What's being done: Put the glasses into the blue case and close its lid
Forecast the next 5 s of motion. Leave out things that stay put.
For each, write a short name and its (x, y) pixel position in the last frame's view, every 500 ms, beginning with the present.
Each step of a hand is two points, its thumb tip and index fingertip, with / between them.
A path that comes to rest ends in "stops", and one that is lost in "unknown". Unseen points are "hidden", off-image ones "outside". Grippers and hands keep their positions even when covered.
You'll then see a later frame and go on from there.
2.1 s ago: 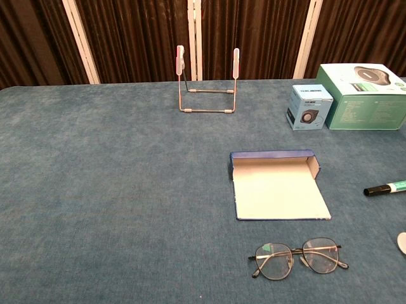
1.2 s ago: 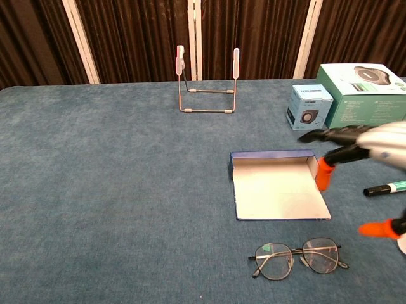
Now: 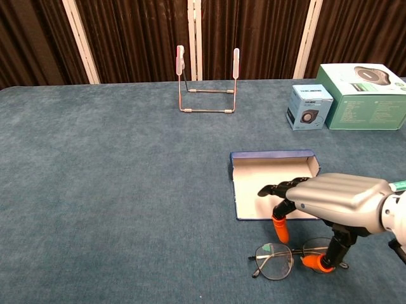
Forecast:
thin black-framed glasses: (298, 258) (298, 258) (299, 252) (285, 221) (268, 184) (270, 173) (273, 179) (273, 179) (273, 179) (276, 171) (279, 170)
five-fingered robot hand with orange fingertips: (303, 260)/(285, 241) (310, 260)/(299, 246) (310, 248)/(304, 242) (295, 216)/(292, 213) (274, 182)/(271, 178) (275, 169)/(273, 165) (280, 177)/(260, 138) (271, 183)/(248, 144) (270, 181)/(248, 144) (274, 169)/(255, 134) (281, 170)/(253, 121)

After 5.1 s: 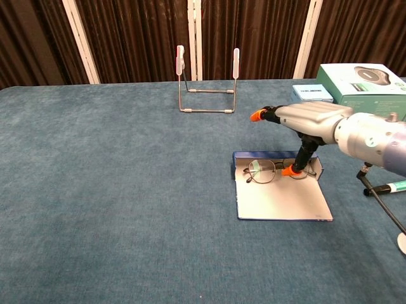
thin black-framed glasses: (280, 170) (280, 170) (280, 170) (280, 170) (280, 170) (278, 169) (274, 165) (270, 161) (270, 166) (270, 191) (268, 204)
blue glasses case: (281, 186) (281, 186) (281, 186) (281, 186) (281, 185) (279, 184) (275, 177) (268, 166) (270, 169) (278, 191) (276, 206)
five-fingered robot hand with orange fingertips: (283, 172)/(252, 118) (310, 206)/(268, 155) (305, 220)/(273, 184) (301, 223)/(271, 188) (299, 223)/(270, 190) (298, 220)/(271, 192) (295, 209)/(275, 190) (288, 187)/(273, 177) (289, 183)/(279, 177) (301, 189)/(291, 184) (297, 197)/(286, 191)

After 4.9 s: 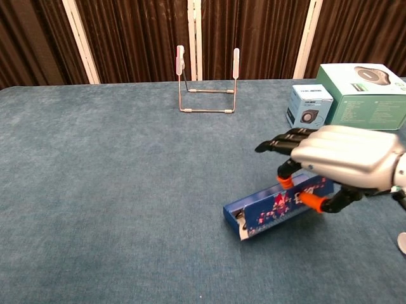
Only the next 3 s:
blue glasses case: (277, 205) (269, 211) (265, 210) (264, 210) (264, 210) (269, 213) (271, 214)
five-fingered robot hand with orange fingertips: (301, 196)/(290, 191) (284, 199)/(273, 193) (278, 198)/(256, 181) (282, 205)/(235, 153) (295, 227)/(235, 169) (292, 233)/(248, 194) (298, 222)/(249, 170)

